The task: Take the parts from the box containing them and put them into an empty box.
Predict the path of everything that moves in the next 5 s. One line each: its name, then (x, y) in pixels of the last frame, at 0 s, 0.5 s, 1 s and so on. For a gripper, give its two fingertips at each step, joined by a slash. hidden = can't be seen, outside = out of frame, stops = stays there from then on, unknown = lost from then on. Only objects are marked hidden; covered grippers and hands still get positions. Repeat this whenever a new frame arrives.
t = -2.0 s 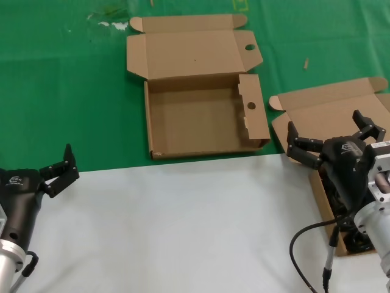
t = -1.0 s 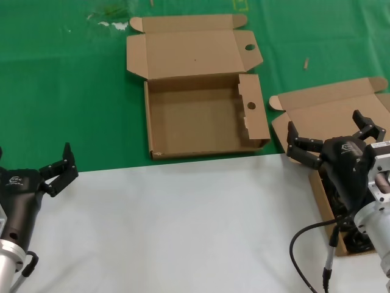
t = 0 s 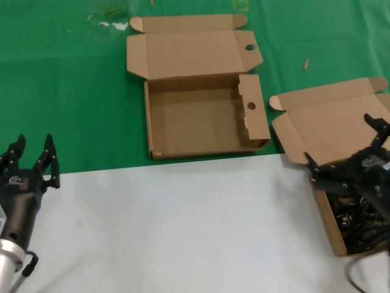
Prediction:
bundled black power cord: (364, 186) (364, 186) (364, 186) (364, 186) (364, 186) (364, 186) (367, 186) (373, 177) (357, 120) (281, 66) (231, 69)
robot's left gripper: (20, 138)/(48, 137) (29, 136)/(40, 136) (33, 136)/(37, 136) stops
robot's right gripper: (307, 155)/(364, 119) (341, 206)/(371, 146) (370, 233)/(372, 169) outside/(378, 163) outside/(375, 164) (389, 205)/(374, 164) (381, 200)/(374, 179) (369, 186)/(367, 178) (361, 128)/(360, 121) (275, 68)/(275, 60) (224, 74)/(223, 67)

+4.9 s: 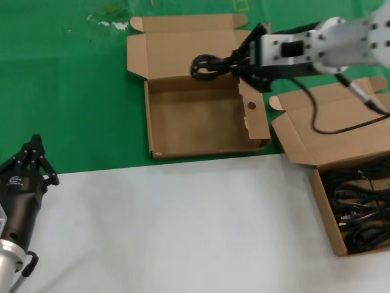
bundled black power cord: (236, 66) (213, 81) (203, 93) (195, 102) (193, 106) stops
robot's left gripper: (33, 136)/(37, 136) (33, 136)/(37, 136) (33, 136)/(37, 136) (33, 136)/(37, 136) (33, 136)/(37, 136) (33, 136)/(37, 136) (32, 136)/(38, 136) (26, 137)/(43, 137) (12, 140)/(55, 139) (0, 144)/(63, 143) outside/(66, 145)
robot's right gripper: (232, 72)/(231, 64) (207, 88)/(207, 81) (199, 103)/(199, 97) (191, 106)/(191, 100) (191, 105)/(190, 94) (185, 85)/(188, 53) (187, 102)/(198, 44) (184, 105)/(210, 40) (193, 102)/(235, 44) (216, 101)/(270, 57) (250, 109)/(310, 81)

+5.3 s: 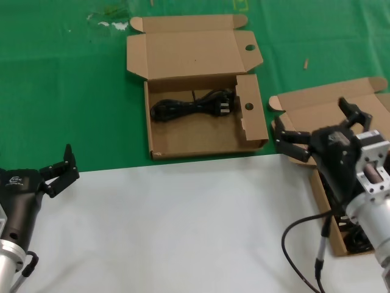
robot's right gripper: (274, 119)/(336, 101) (289, 126)/(351, 115) stops

